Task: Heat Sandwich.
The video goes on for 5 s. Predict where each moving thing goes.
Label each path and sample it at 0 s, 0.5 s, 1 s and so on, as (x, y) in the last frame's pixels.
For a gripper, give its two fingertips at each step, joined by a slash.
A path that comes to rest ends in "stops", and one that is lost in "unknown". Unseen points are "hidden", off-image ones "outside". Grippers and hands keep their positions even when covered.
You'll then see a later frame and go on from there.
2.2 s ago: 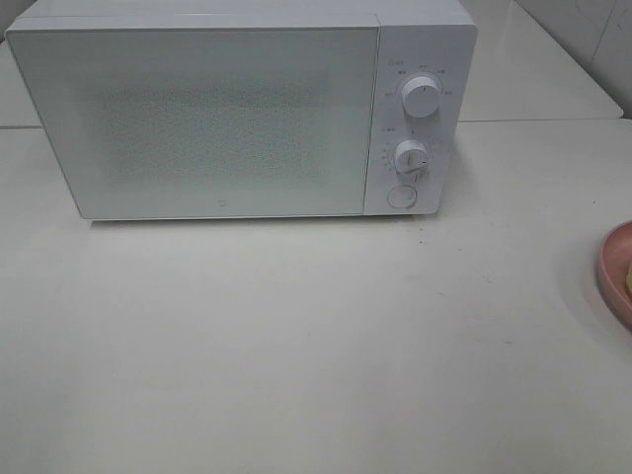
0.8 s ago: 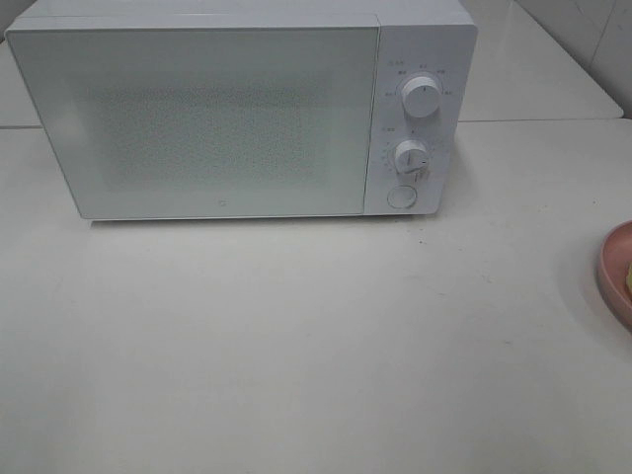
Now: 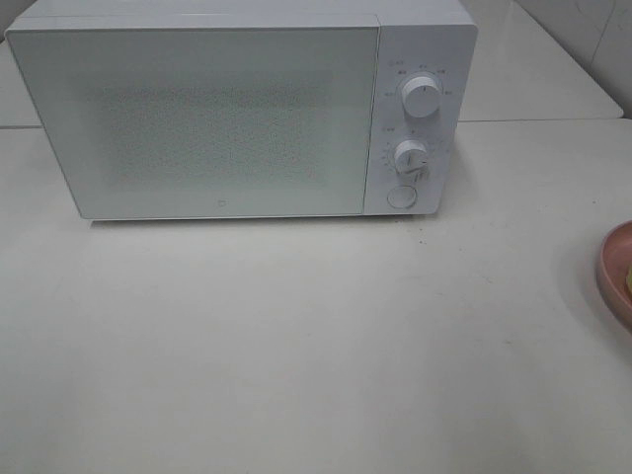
black robot gripper: outside (607, 129)/(616, 128) (548, 111)/(563, 105) (515, 146)/(529, 142) (477, 180)/(491, 179) (444, 204)/(457, 204) (446, 205)/(457, 202) (462, 197)/(465, 188) (471, 222)/(469, 211) (456, 239)/(454, 229) (431, 237)/(429, 228)

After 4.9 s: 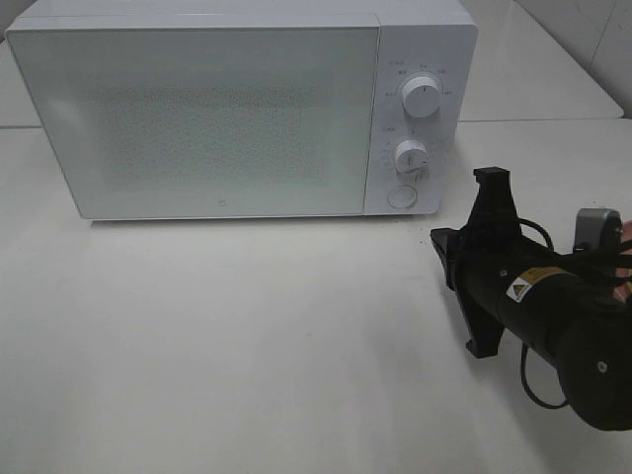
white microwave door: (205, 122) (205, 122) (205, 122) (205, 122) (205, 122) (192, 159) (145, 204) (124, 222) (115, 231) stops
black robot gripper: (434, 241)/(433, 232) (417, 220)/(416, 212) (406, 206)/(405, 199) (403, 202)/(402, 196) (400, 199)/(400, 193) (396, 199)/(396, 193) (395, 199)/(395, 193) (394, 199)/(394, 192) (395, 198)/(395, 191) (399, 197)/(399, 191) (411, 212)/(413, 204)

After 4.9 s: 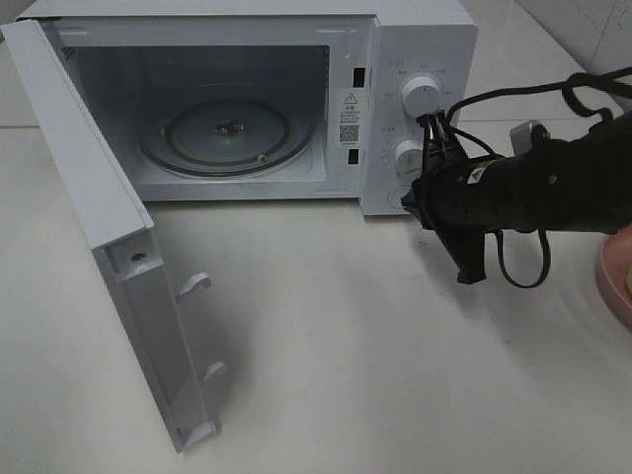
black robot gripper: (403, 205)/(404, 199) (442, 240)/(447, 228) (482, 274)/(490, 257) (528, 283)/(545, 259) (561, 280)/(593, 251) (570, 293)/(613, 261) (561, 315)/(611, 281) (571, 324)/(612, 294) (597, 322)/(613, 304) (606, 321)/(615, 310) (617, 323)/(625, 311)

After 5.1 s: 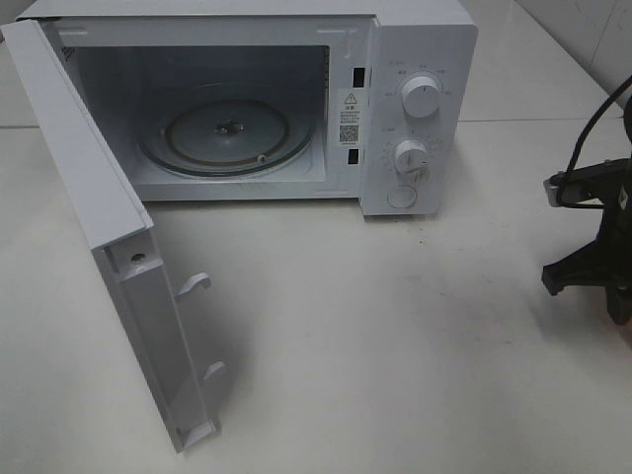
pink plate: (630, 280) (630, 273) (630, 281) (626, 301) (611, 316) (576, 313) (509, 280) (442, 248) (387, 238) (346, 240) (328, 228)
white bread sandwich: hidden hidden hidden (630, 286) hidden hidden hidden (427, 225) (396, 226) (352, 225) (335, 213)
black robot gripper: (619, 323)/(627, 311) (613, 322)/(622, 310) (600, 330)/(609, 319) (586, 354)/(595, 342) (568, 375)/(577, 361) (543, 377)/(550, 363) (507, 351)/(511, 336) (471, 324)/(472, 309) (442, 314)/(441, 298) (419, 311)/(417, 295) (401, 294)/(401, 279)

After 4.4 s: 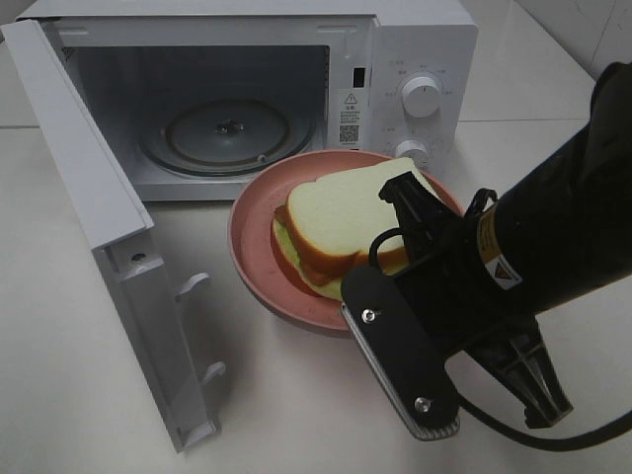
pink plate: (350, 243) (332, 230) (314, 217) (278, 197) (259, 188) (232, 168) (217, 155) (211, 139) (227, 127) (231, 123) (235, 126)
white bread sandwich: (355, 227) (338, 215) (321, 203) (286, 182) (270, 176) (249, 157) (235, 147) (229, 132) (243, 121) stops
black robot gripper: (423, 314)/(421, 298) (405, 297)/(404, 282) (387, 280)/(387, 266) (346, 253)/(346, 239) (319, 235)/(319, 222) (292, 211)/(292, 199) (276, 198)/(276, 186) (257, 181)/(257, 169) (258, 172)/(258, 161) (256, 166)/(256, 155) (254, 166)/(254, 152)

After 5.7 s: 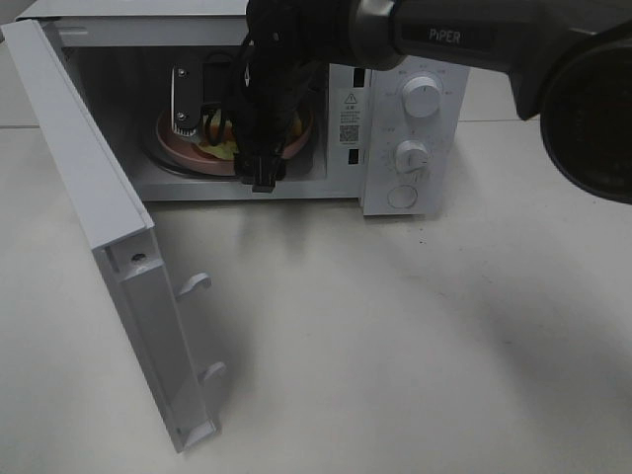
black robot gripper: (249, 175)/(249, 142) (241, 172)/(249, 136) (242, 180)/(252, 139) (260, 196)/(270, 150) (293, 213)/(305, 163) (357, 242)/(371, 191) (440, 279)/(454, 229) (551, 314)/(566, 246) (620, 344)/(630, 276) outside outside

